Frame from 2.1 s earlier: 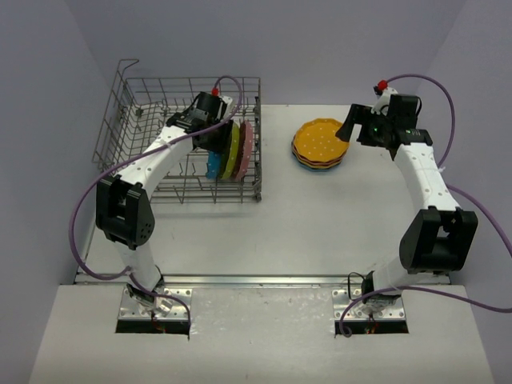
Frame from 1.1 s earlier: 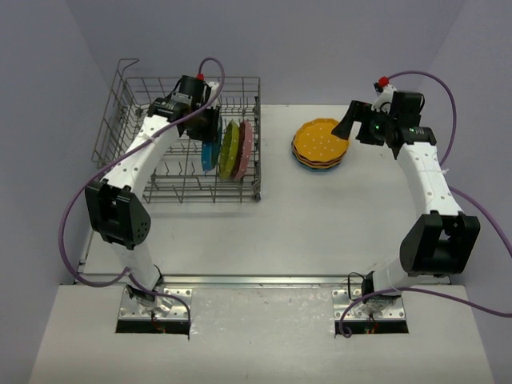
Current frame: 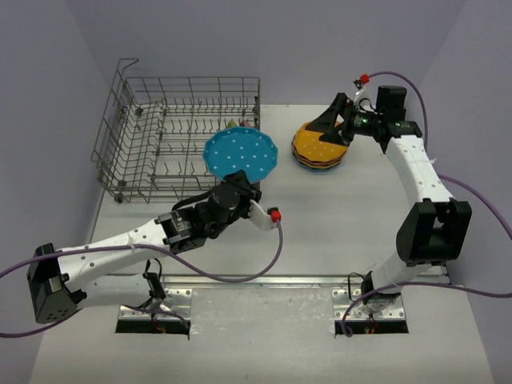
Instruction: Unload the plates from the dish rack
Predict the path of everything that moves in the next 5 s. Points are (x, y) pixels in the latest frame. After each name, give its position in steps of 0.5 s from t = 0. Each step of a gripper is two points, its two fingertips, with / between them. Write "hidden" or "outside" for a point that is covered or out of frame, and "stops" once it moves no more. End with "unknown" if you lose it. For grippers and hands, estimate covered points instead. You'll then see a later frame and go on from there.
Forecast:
blue dotted plate: (241, 155) (264, 167) (267, 167) (329, 130) (323, 138) stops
robot's left gripper: (244, 172)/(243, 175) (262, 188)/(260, 190) (262, 173)/(255, 191) (216, 115)/(232, 143) (201, 124)/(221, 150) (200, 128)/(220, 154) (198, 129)/(219, 155) (200, 130)/(220, 156) (199, 131)/(219, 157) (202, 130)/(224, 149) (220, 144)/(237, 153)
robot's right gripper: (306, 127)/(318, 137) (277, 156)/(282, 160) (285, 157)/(286, 159) (348, 129)/(350, 131) (341, 136)/(343, 137) (338, 130)/(346, 135) (357, 105)/(367, 108) (342, 121)/(344, 123) (341, 133)/(342, 134) (340, 122)/(346, 129) (349, 103)/(366, 106)

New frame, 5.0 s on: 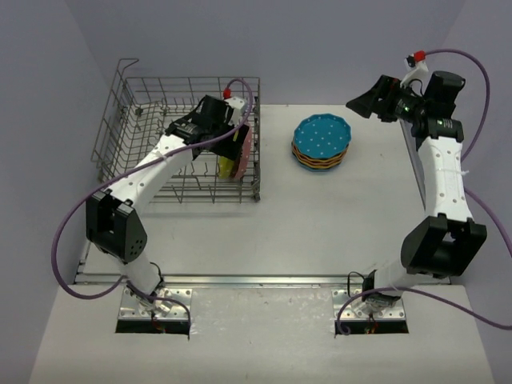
green dotted plate: (229, 150) (229, 150) (224, 148) (217, 121) (235, 135) (271, 177) (285, 192) (289, 169) (316, 136) (327, 129) (324, 133)
robot's left gripper: (220, 144)/(237, 153) (225, 149)/(237, 153) (226, 149)/(230, 150) (221, 143)/(225, 144) (223, 115)/(227, 119) (272, 201)/(269, 204) (277, 199)/(275, 202) (270, 168)/(260, 190) (220, 112)/(235, 140) (202, 129)/(224, 154) (194, 142)/(218, 165)
robot's right gripper: (349, 103)/(366, 106) (345, 135)/(365, 136) (345, 139)/(365, 139) (344, 136)/(362, 137) (340, 125)/(352, 133) (303, 139)/(307, 151) (292, 172)/(293, 177) (296, 167)/(296, 168) (349, 115)/(351, 116) (345, 126)/(347, 128) (335, 119)/(349, 124)

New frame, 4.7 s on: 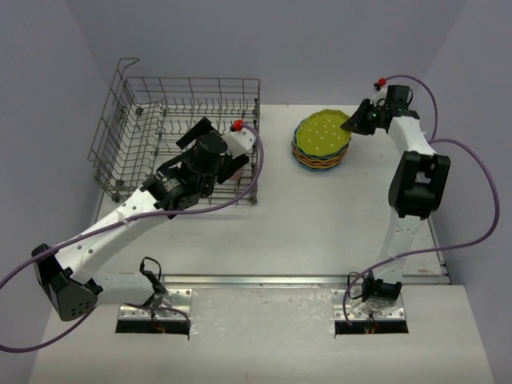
pink dotted plate: (239, 151) (239, 151) (239, 151) (239, 151) (237, 148) (233, 146) (216, 127) (230, 141) (257, 160) (280, 156) (309, 137)
robot's left gripper: (197, 133)/(220, 157) (195, 144)/(220, 163) (227, 147)/(244, 158) (239, 149)/(247, 153) (237, 147)/(242, 148) (230, 148)/(235, 149) (218, 112)/(222, 113) (245, 157)/(246, 161) (259, 183)/(258, 187) (265, 178)/(262, 186) (219, 116)/(237, 144)
robot's right gripper: (342, 126)/(344, 127) (340, 106)/(360, 111) (356, 99)/(383, 100) (351, 124)/(378, 125) (351, 126)/(378, 126) (350, 125)/(376, 125) (347, 126)/(372, 127) (321, 131)/(337, 135) (286, 157)/(295, 164) (285, 165)/(286, 166) (339, 127)/(342, 129)

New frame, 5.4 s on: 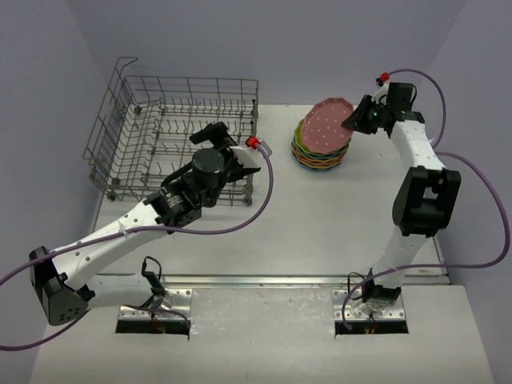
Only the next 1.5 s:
robot's left gripper: (213, 124)/(234, 150) (206, 129)/(227, 154) (187, 122)/(215, 143) (164, 146)/(194, 154)
robot's right gripper: (344, 123)/(347, 125) (338, 122)/(347, 127) (350, 94)/(374, 99) (355, 150)/(384, 145)

